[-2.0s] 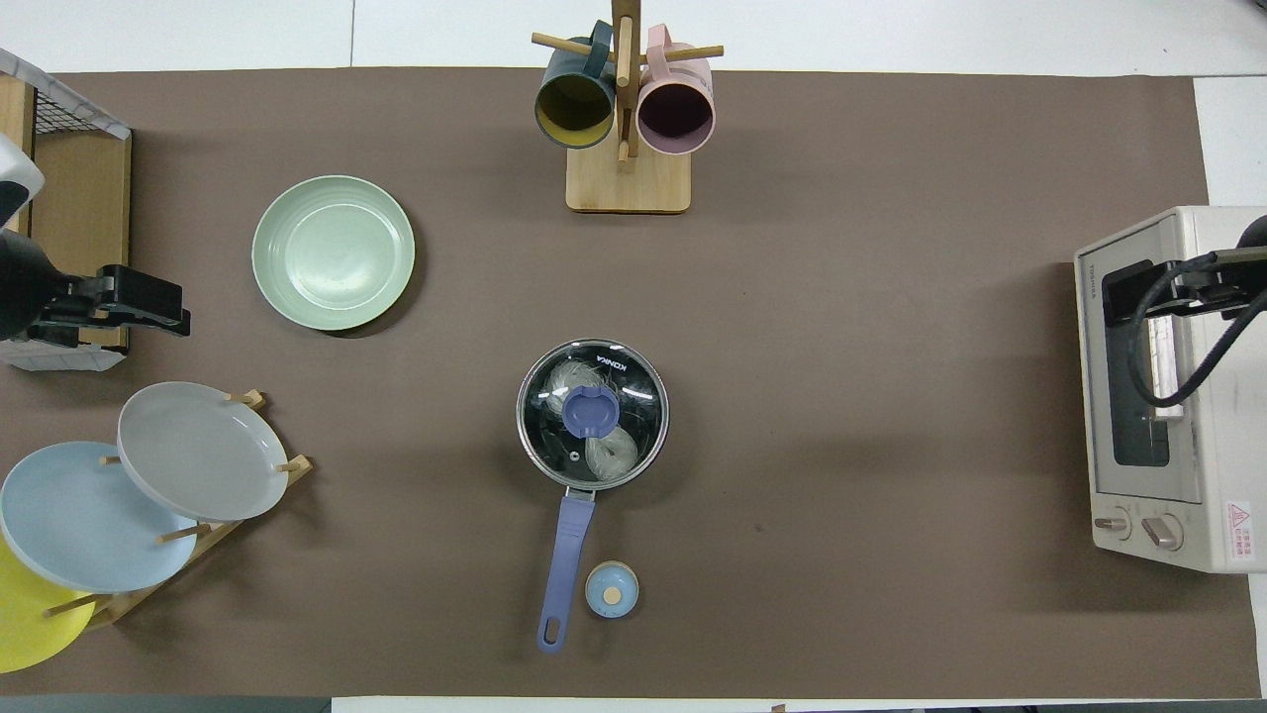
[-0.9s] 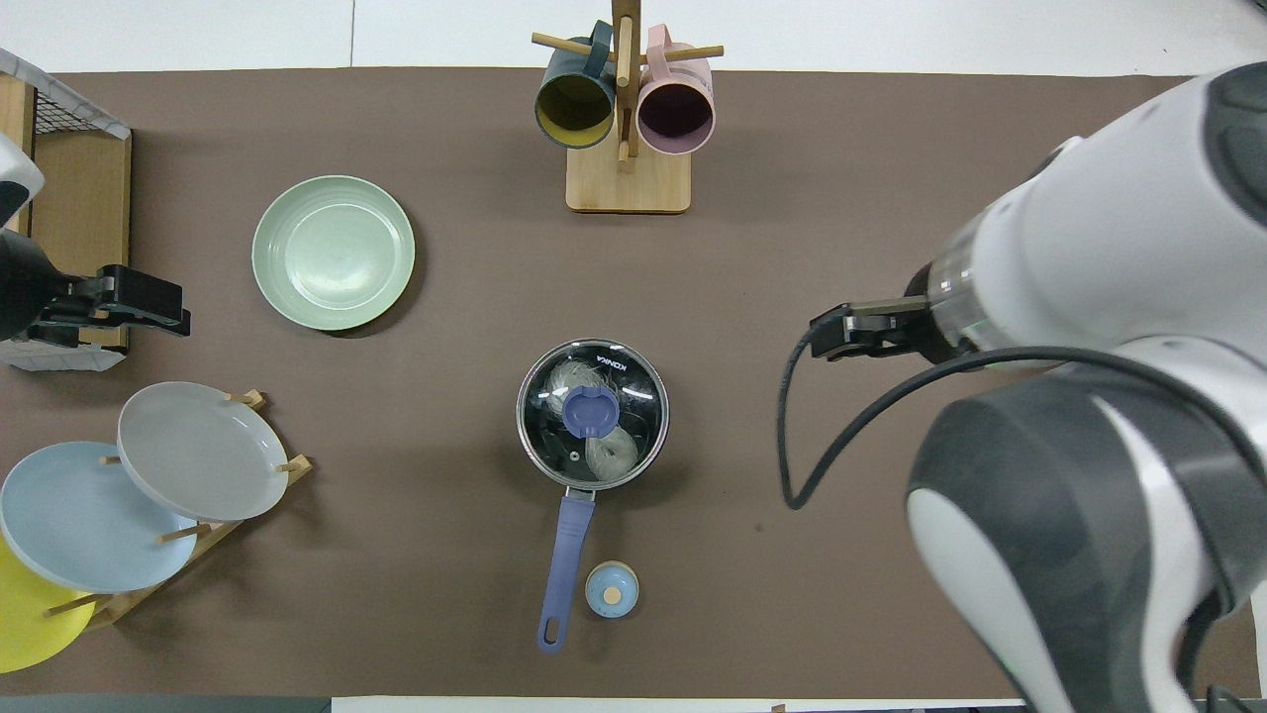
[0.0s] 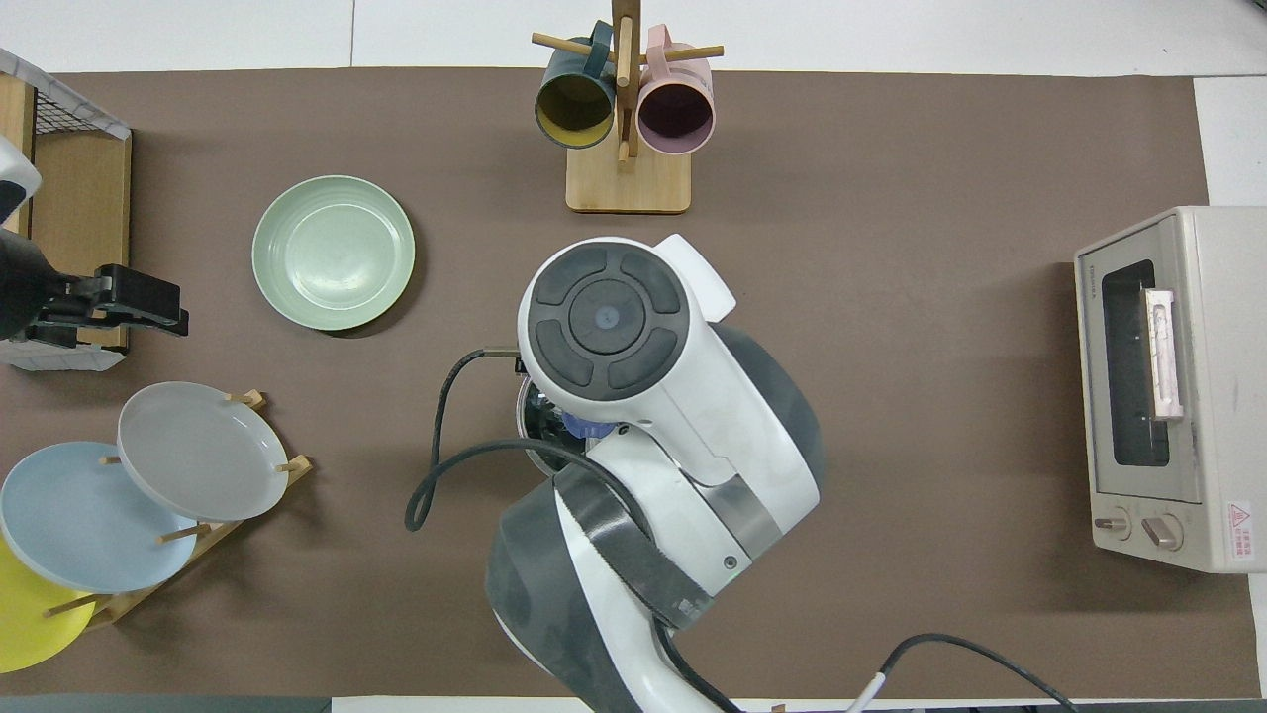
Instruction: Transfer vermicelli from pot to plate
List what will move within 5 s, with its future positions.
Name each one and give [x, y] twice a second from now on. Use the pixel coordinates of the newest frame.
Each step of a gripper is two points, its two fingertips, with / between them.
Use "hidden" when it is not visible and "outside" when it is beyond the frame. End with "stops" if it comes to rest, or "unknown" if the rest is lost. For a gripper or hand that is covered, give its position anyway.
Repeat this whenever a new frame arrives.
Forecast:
glass lid with blue knob: [592, 414] hidden [592, 414] [592, 414] [592, 414] [592, 414] [592, 414] [592, 414] [654, 368] [804, 299] [899, 276]
robot's left gripper: [175, 321]/[69, 333] [163, 320]/[57, 334] [160, 318]/[54, 333] [160, 318]/[54, 333] [162, 318]/[56, 332] [164, 318]/[58, 332] [165, 317]/[59, 330] [166, 314]/[60, 327] [171, 310]/[65, 323] [368, 318]/[268, 330] [603, 406]/[523, 417]
robot's right gripper: [656, 372]/[564, 365] [616, 388]/[534, 384] [624, 388]/[544, 384] [630, 394]/[552, 391] [625, 401]/[551, 399] [621, 407]/[558, 405] [620, 408]/[566, 406] [621, 409]/[566, 408] [684, 368]/[624, 373] [847, 281]/[789, 295] [954, 249]/[901, 267]

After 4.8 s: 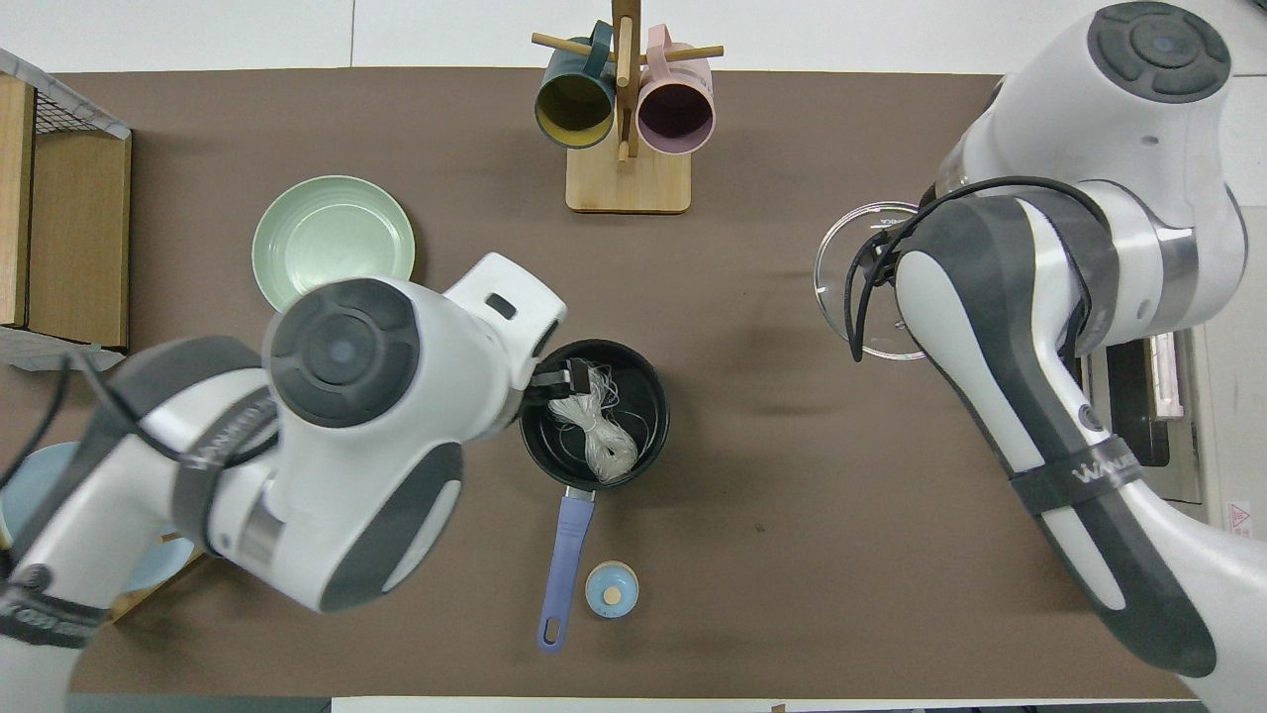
white vermicelli bundle: [592, 420] [592, 420] [592, 420] [592, 420] [579, 404] [477, 336] [320, 259] [301, 251] [316, 259] [330, 266] [333, 267]
robot's left gripper: [561, 384]/[473, 396] [605, 401]/[528, 412] [631, 423]/[560, 428] [617, 423]/[578, 424] [593, 399]/[574, 400] [504, 346]/[481, 349] [288, 249]/[267, 251] [333, 250]/[315, 252] [336, 259]/[319, 259] [334, 257]/[296, 256] [250, 228]/[170, 236]
robot's right gripper: [936, 256]/[881, 274] [942, 248]/[891, 265] [918, 242]/[872, 257] [927, 235]/[867, 254] [1021, 240]/[939, 261] [1123, 317]/[1024, 335] [1192, 325]/[1085, 339] [1223, 323]/[1112, 334] [1259, 323]/[1145, 329] [1255, 325]/[1141, 331] [1246, 324]/[1132, 332]

